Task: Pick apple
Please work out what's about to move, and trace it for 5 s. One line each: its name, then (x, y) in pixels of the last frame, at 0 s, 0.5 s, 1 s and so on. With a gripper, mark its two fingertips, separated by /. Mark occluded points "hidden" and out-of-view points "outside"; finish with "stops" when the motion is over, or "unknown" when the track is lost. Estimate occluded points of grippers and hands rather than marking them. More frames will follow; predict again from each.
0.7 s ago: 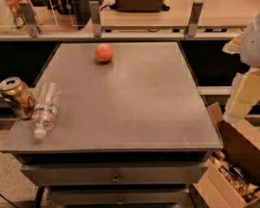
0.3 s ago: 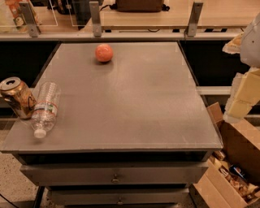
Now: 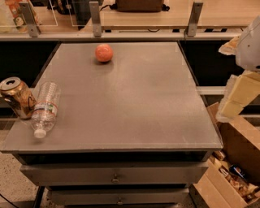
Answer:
robot gripper with yellow fingers: (221, 119)/(220, 50) (204, 114)/(206, 52) (195, 110)/(200, 53) (181, 104)/(192, 52) (154, 91)/(172, 50) (152, 89)/(170, 48) (139, 81)/(160, 45) (122, 73)/(144, 42) (105, 68)/(128, 40) (96, 66)/(120, 40) (91, 67)/(114, 42)

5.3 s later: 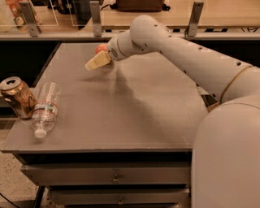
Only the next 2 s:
robot gripper with yellow fingers: (87, 68)/(110, 43) (86, 67)/(108, 44) (87, 66)/(106, 45) (90, 61)/(103, 47) (92, 57)/(99, 49)

